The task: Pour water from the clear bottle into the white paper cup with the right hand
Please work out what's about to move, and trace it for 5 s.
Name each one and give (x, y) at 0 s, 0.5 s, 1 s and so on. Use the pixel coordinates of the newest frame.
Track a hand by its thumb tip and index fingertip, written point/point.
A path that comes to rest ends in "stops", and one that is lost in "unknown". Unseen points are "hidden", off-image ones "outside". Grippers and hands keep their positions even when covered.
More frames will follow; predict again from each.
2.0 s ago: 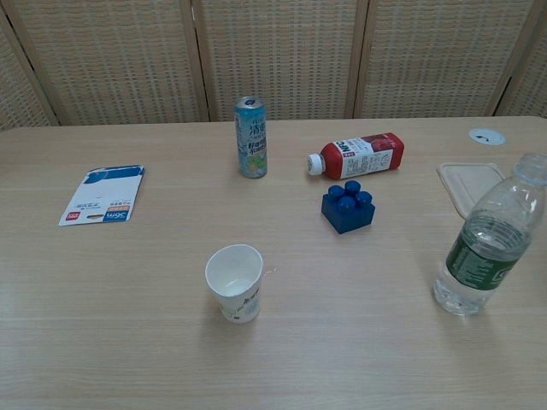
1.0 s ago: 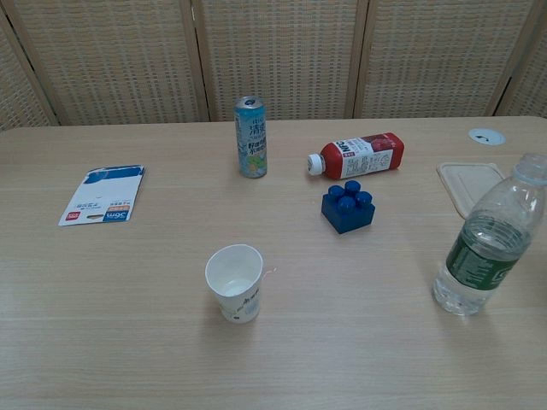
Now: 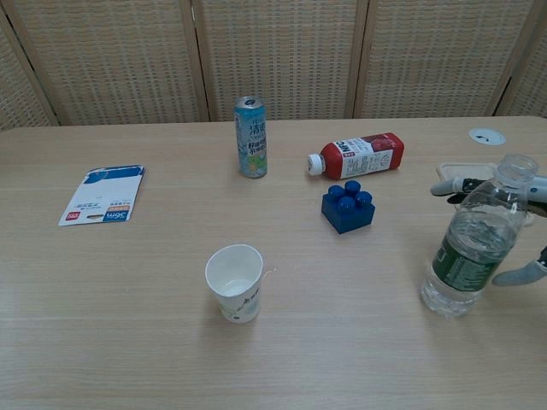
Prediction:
clear water bottle with green label: (476, 243) (472, 246) (468, 247) (460, 245) (457, 218) (433, 176) (383, 168) (349, 169) (331, 176) (321, 184) (311, 190)
five-fingered robot hand: (494, 281)/(432, 190) (473, 290)/(408, 207) (460, 292)/(402, 222) (446, 283)/(417, 254) (438, 258)/(415, 230) (418, 214)/(396, 187) (383, 205)/(355, 170) (359, 203)/(330, 163) (345, 206)/(316, 167) (337, 211)/(306, 173) (330, 215)/(297, 177)

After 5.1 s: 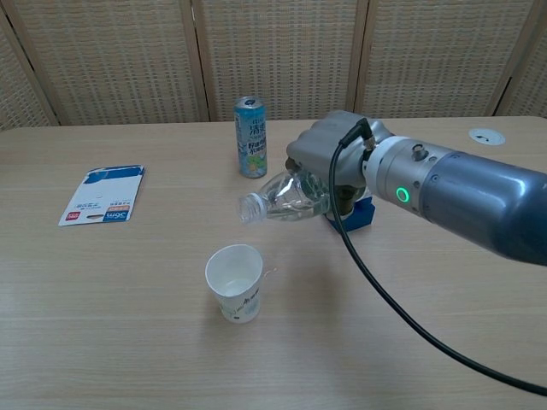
clear water bottle with green label: (309, 191) (311, 193) (311, 192) (311, 190) (305, 183) (314, 164) (346, 160) (354, 179) (355, 194) (357, 200) (365, 201)
five-fingered robot hand: (328, 216)/(296, 178) (332, 217)/(297, 179) (332, 214)/(297, 178) (331, 212)/(297, 177) (316, 213)/(292, 172) (312, 202)/(296, 160) (326, 198)/(319, 166) (332, 211)/(326, 185) (333, 224)/(326, 197) (338, 235)/(323, 188) (352, 235)/(332, 165)

